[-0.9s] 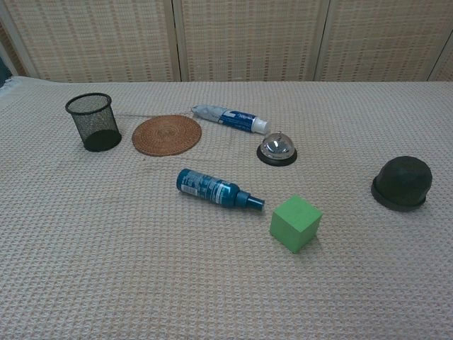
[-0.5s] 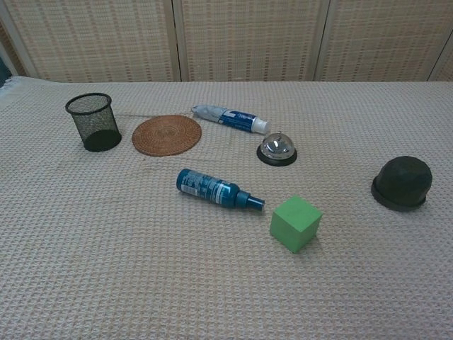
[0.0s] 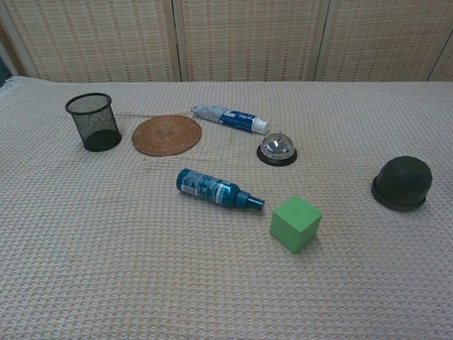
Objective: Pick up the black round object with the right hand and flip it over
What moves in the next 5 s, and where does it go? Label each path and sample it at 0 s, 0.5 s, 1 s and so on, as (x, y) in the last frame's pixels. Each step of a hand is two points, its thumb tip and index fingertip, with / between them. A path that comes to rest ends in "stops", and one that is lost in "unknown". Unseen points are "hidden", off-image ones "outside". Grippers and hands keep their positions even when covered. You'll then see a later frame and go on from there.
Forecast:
black dice cup cover: (403, 181) (403, 181) (403, 181) (400, 180) (422, 177) (425, 132) hidden hidden (446, 86) (435, 149) (428, 170)
black round dice tray: (399, 193) (399, 193) (399, 193) (396, 192) (418, 189) (416, 141) hidden hidden (435, 93) (429, 159) (423, 182)
right robot hand: outside (440, 192)/(400, 132) (415, 203)/(371, 154) (411, 203)/(387, 156) (433, 199)/(414, 154) (433, 158)/(414, 111) outside outside (452, 115)/(436, 64) (447, 175)/(429, 127) (441, 194)/(425, 146)

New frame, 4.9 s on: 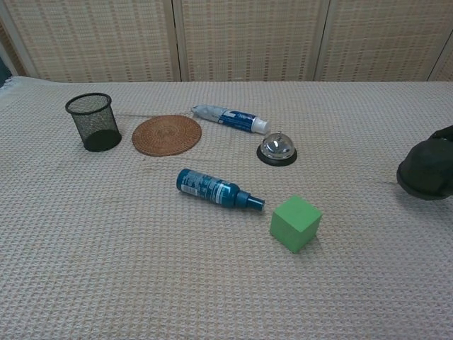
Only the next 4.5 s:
black dice cup cover: (429, 166) (423, 182) (435, 189) (436, 190) (436, 190) (435, 182) (445, 180) hidden hidden hidden
black round dice tray: (424, 179) (419, 193) (432, 200) (432, 200) (432, 200) (430, 198) stops
right robot hand: (442, 191)/(426, 143) (434, 204)/(418, 157) (450, 212)/(423, 159) (452, 207)/(420, 157) (452, 206)/(420, 166) (452, 201)/(422, 160) outside outside outside outside

